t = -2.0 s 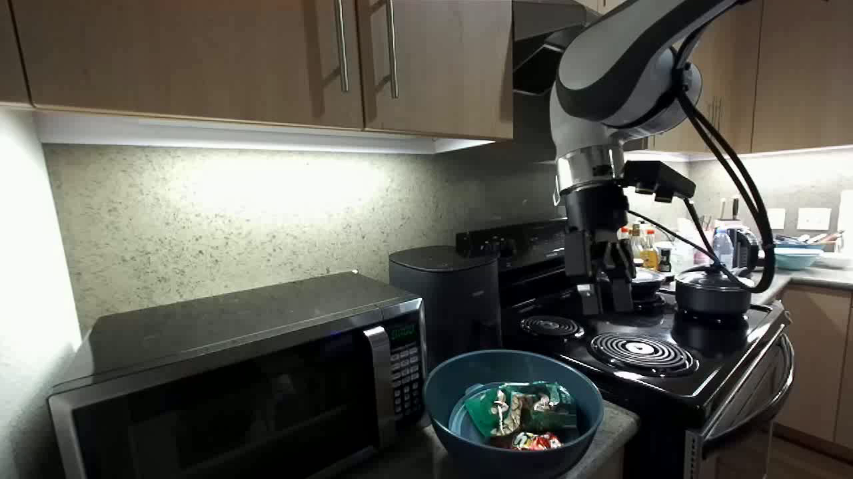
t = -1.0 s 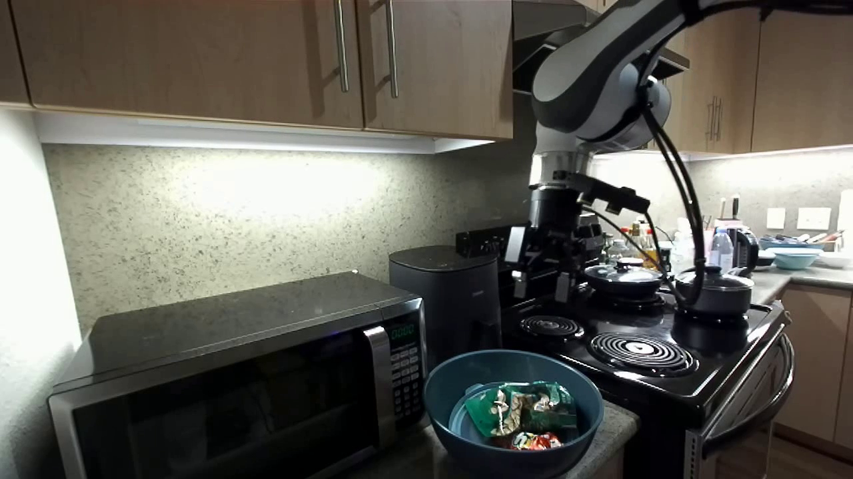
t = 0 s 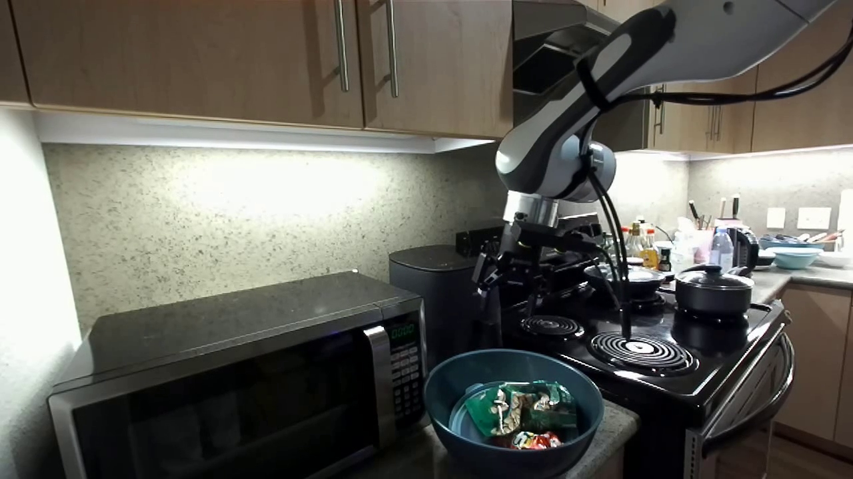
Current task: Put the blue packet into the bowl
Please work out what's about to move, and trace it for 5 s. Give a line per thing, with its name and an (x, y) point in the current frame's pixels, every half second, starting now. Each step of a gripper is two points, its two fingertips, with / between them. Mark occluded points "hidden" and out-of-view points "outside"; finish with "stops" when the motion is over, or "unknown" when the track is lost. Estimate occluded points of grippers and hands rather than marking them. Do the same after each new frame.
green snack packet: (520, 410) (520, 410) (520, 410) (520, 410) (520, 410) (520, 410) (518, 412) (518, 417) (514, 430) stops
red snack packet: (536, 444) (536, 444) (536, 444) (536, 444) (536, 444) (536, 445) (536, 447) (536, 451) (545, 466) stops
black robot gripper: (478, 309)/(528, 319) (534, 309)/(588, 317) (552, 315)/(609, 327) (555, 326)/(611, 340) (562, 353)/(618, 368) (565, 371)/(622, 385) (562, 379)/(625, 395) (558, 380)/(622, 396) (538, 374)/(589, 389) (528, 352)/(581, 366) (546, 344)/(600, 360)

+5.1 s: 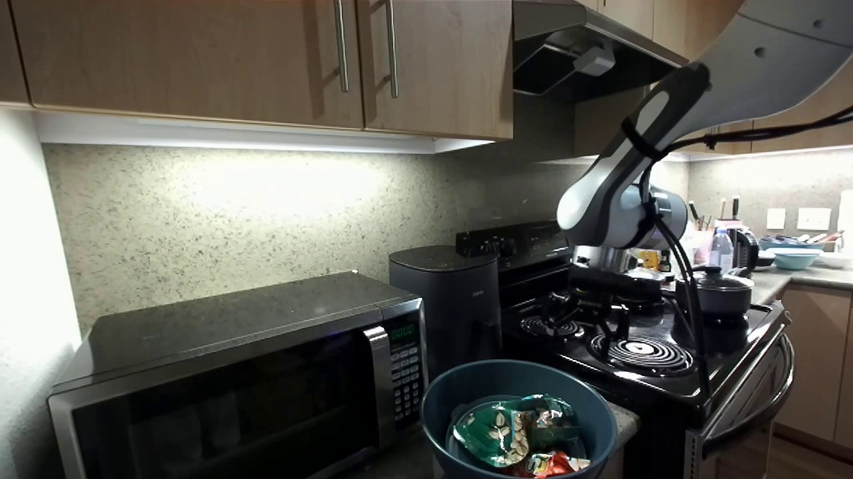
large teal bowl: (518, 431) (518, 431) (518, 431) (516, 431) (504, 430) (500, 435) (495, 439) (492, 442) (493, 440) (499, 436) (503, 432)
green snack packet: (514, 430) (514, 430) (515, 427) (516, 421) (504, 430) (499, 437) (495, 442) (491, 445) (489, 443) (491, 439) (493, 436)
red snack packet: (545, 466) (545, 466) (543, 466) (540, 466) (533, 466) (529, 473) (524, 476) (521, 478) (523, 476) (529, 472) (533, 468)
black robot gripper: (549, 343)/(604, 359) (557, 355)/(618, 368) (557, 374)/(602, 386) (562, 403)/(577, 411) (560, 407)/(569, 415) (561, 413)/(572, 424) (556, 416)/(569, 426) (545, 416)/(570, 423) (528, 403)/(577, 407) (524, 375)/(579, 382) (525, 356)/(583, 366)

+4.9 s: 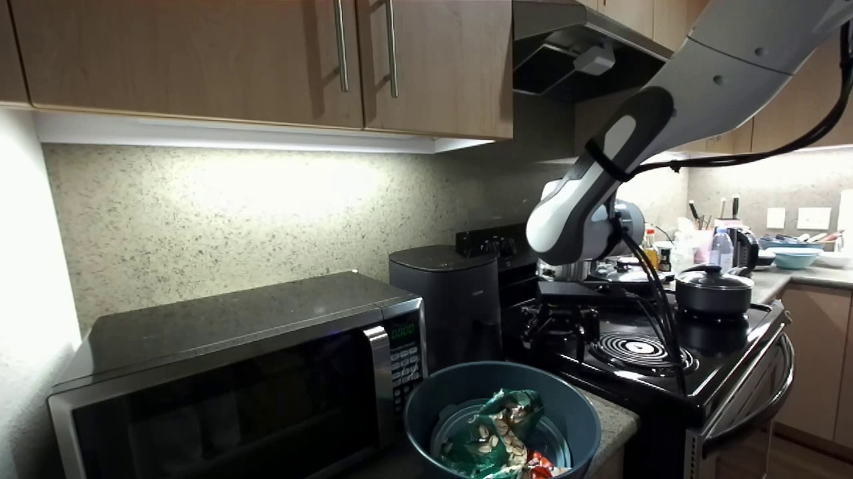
blue snack packet: hidden hidden hidden hidden hidden hidden hidden hidden hidden (545, 378) (533, 363)
black robot gripper: (521, 354)/(580, 363) (535, 362)/(593, 372) (540, 377)/(599, 387) (539, 388)/(599, 399) (533, 386)/(593, 398) (533, 387)/(592, 399) (541, 393)/(592, 404) (548, 400)/(577, 407) (552, 396)/(562, 400) (541, 373)/(549, 377) (530, 356)/(538, 360)

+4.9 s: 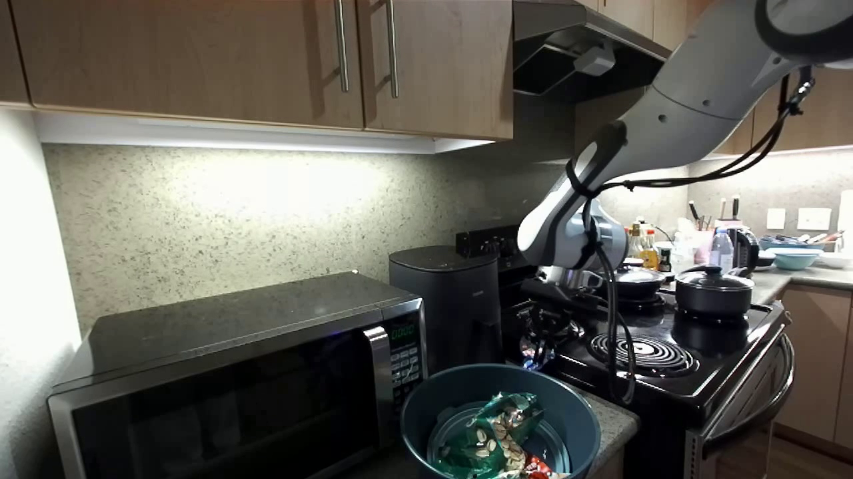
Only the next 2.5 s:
blue snack packet: (534, 359) (527, 372) (520, 384) (517, 406) (530, 444) (530, 444)
black robot gripper: (530, 353)/(538, 357) (527, 367)/(536, 371) (524, 381)/(534, 386) (524, 400)/(535, 406) (513, 420)/(538, 422) (497, 393)/(547, 391)

